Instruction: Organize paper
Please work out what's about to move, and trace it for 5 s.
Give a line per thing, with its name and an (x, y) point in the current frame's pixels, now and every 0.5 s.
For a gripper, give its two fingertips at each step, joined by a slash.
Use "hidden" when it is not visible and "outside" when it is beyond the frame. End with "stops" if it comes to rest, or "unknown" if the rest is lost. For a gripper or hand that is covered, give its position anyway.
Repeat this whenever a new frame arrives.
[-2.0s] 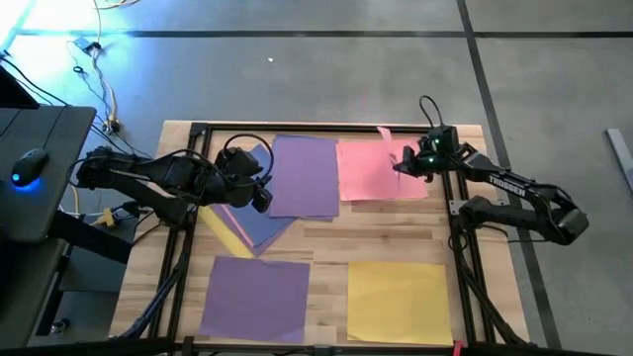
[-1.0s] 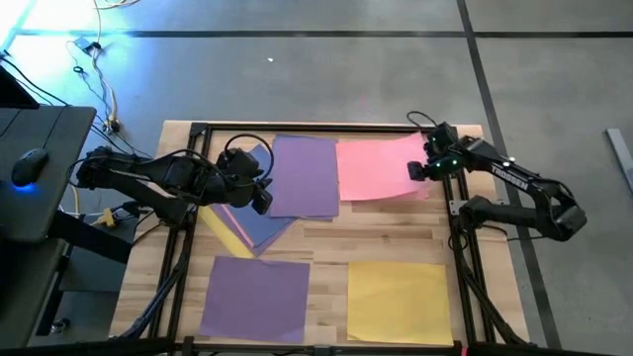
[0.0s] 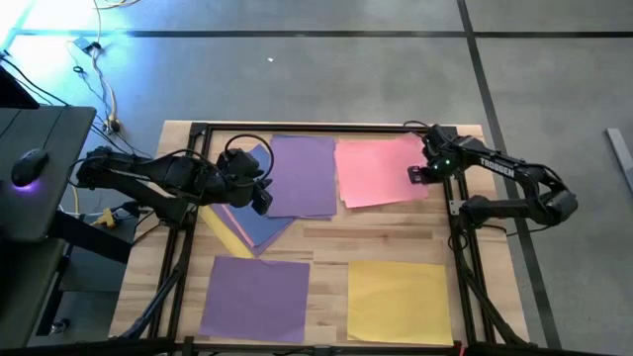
robot's left gripper: (265, 172)/(272, 179) (265, 172)/(272, 179) (265, 172)/(272, 179) (265, 172)/(271, 179) (265, 172)/(271, 179) (265, 172)/(271, 179) (265, 172)/(271, 179) (268, 175)/(275, 181) (280, 207)/(278, 216) (288, 208)/(288, 218) (287, 217)/(287, 220)
robot's right gripper: (423, 183)/(423, 183) (422, 181)/(422, 181) (422, 180)/(422, 180) (426, 184)/(426, 184) (427, 178)/(427, 178) (424, 174)/(424, 174) (423, 177)/(433, 178) (379, 170)/(386, 164) (363, 180)/(368, 174) stops

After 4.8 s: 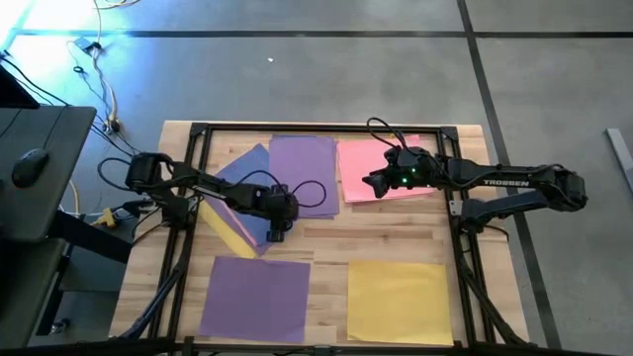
purple paper sheet: (303, 176) (300, 177) (300, 177) (300, 177) (301, 181) (303, 187) (303, 187) (300, 188) (292, 193) (280, 201) (295, 239)
robot's left gripper: (288, 213)/(287, 222) (289, 216)/(289, 216) (294, 211)/(294, 212) (296, 209)/(296, 223) (292, 221)/(292, 222) (293, 220)/(293, 221) (293, 220)/(292, 226) (286, 226)/(286, 226) (284, 215)/(284, 215) (277, 208)/(277, 208) (250, 225)/(250, 225)
robot's right gripper: (362, 179)/(368, 175) (363, 178)/(368, 175) (363, 179)/(369, 175) (363, 181)/(369, 177) (364, 182)/(370, 178) (362, 190)/(367, 185) (354, 202)/(359, 196) (354, 202)/(359, 196) (354, 202)/(359, 196) (347, 199)/(351, 193) (344, 211)/(347, 205)

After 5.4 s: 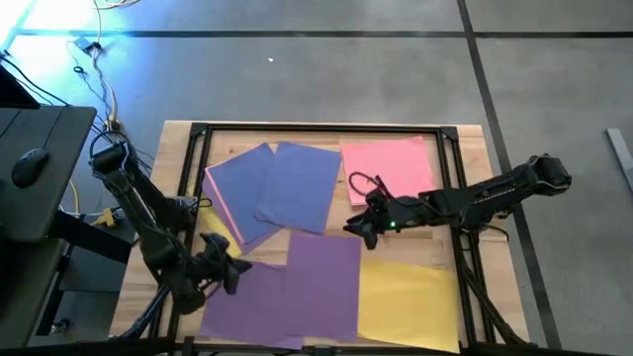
purple paper sheet: (321, 286) (318, 285) (318, 285) (317, 286) (313, 289) (291, 279) (281, 274) (277, 273) (268, 280) (259, 292) (258, 293)
robot's left gripper: (252, 265)/(252, 265) (244, 286)/(244, 286) (244, 287)/(244, 287) (244, 287)/(244, 287) (246, 278)/(246, 278) (239, 266)/(239, 266) (237, 268)/(237, 268) (235, 271)/(235, 271) (232, 274)/(232, 274) (230, 278)/(230, 278) (222, 329)/(222, 329)
robot's right gripper: (343, 225)/(346, 220) (343, 245)/(346, 234) (335, 246)/(337, 231) (339, 246)/(339, 243) (338, 255)/(338, 255) (312, 233)/(312, 233) (332, 263)/(332, 263) (319, 270)/(319, 270) (312, 281)/(312, 281) (297, 293)/(307, 287) (309, 309)/(311, 301)

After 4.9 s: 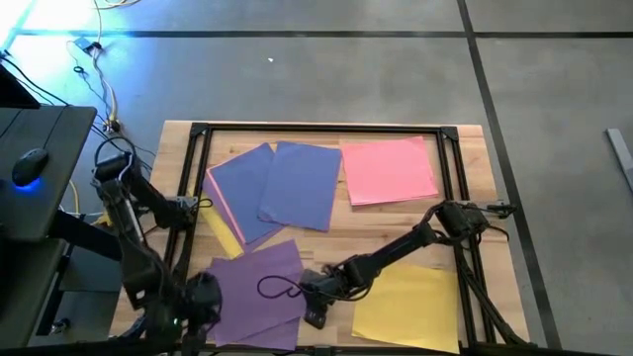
purple paper sheet: (252, 303) (252, 303) (252, 303) (253, 302) (263, 294) (263, 294) (263, 294) (264, 294) (267, 293) stops
robot's left gripper: (219, 322)/(219, 322) (236, 341)/(236, 341) outside (260, 341)/(260, 341) (258, 329)/(258, 329) (209, 289)/(209, 289) (193, 286)/(193, 286) (205, 308)/(205, 308) (208, 317)/(208, 317) stops
robot's right gripper: (308, 309)/(311, 300) (316, 316)/(316, 315) (308, 306)/(308, 306) (309, 303)/(309, 303) (309, 315)/(309, 315) (325, 306)/(325, 306) (325, 308)/(325, 308) (317, 312)/(317, 312) (313, 319)/(313, 319) (318, 314)/(318, 314) (312, 320)/(312, 320)

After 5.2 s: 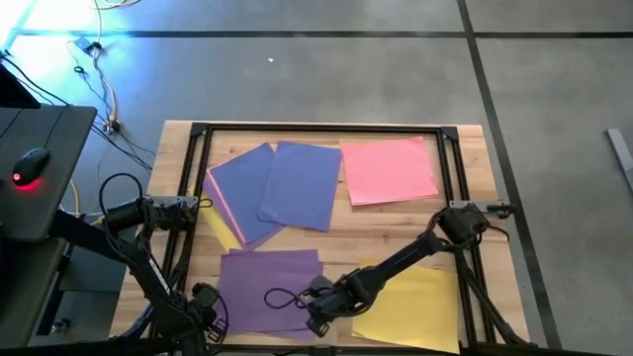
purple paper sheet: (268, 292) (265, 292) (264, 293) (263, 295) (267, 296) (273, 298) (266, 305) (255, 300) (251, 294) stops
purple paper sheet: (269, 294) (267, 294) (266, 294) (266, 296) (269, 298) (273, 300) (266, 306) (257, 303) (255, 298) stops
robot's left gripper: (203, 316)/(203, 316) (204, 316)/(204, 316) (204, 315)/(204, 315) (205, 313)/(205, 313) (204, 309)/(204, 309) (239, 296)/(239, 296) (244, 303)/(244, 303) (235, 304)/(235, 304) (233, 299)/(233, 299) (240, 278)/(240, 278) (229, 238)/(229, 238)
robot's right gripper: (322, 311)/(322, 311) (313, 323)/(313, 323) (308, 326)/(308, 326) (308, 325)/(308, 325) (311, 328)/(311, 328) (316, 278)/(316, 278) (334, 288)/(334, 288) (333, 286)/(333, 286) (325, 270)/(325, 270) (311, 235)/(311, 226) (293, 230)/(292, 219)

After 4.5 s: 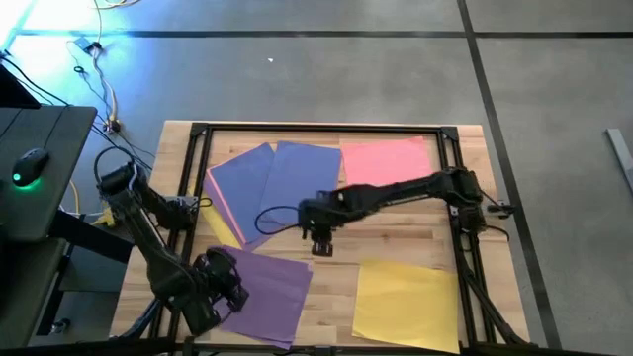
robot's left gripper: (240, 278)/(240, 278) (229, 238)/(229, 238) (234, 227)/(234, 227) (236, 221)/(236, 221) (239, 227)/(239, 227) (239, 230)/(239, 230) stops
robot's right gripper: (311, 235)/(311, 226) (293, 230)/(292, 219) (293, 226)/(292, 218) (292, 222)/(292, 222) (273, 225)/(272, 215) (278, 225)/(278, 215) (274, 215)/(274, 215) (285, 215)/(285, 210) (282, 224)/(282, 210) (285, 220)/(285, 219) (286, 225)/(285, 221)

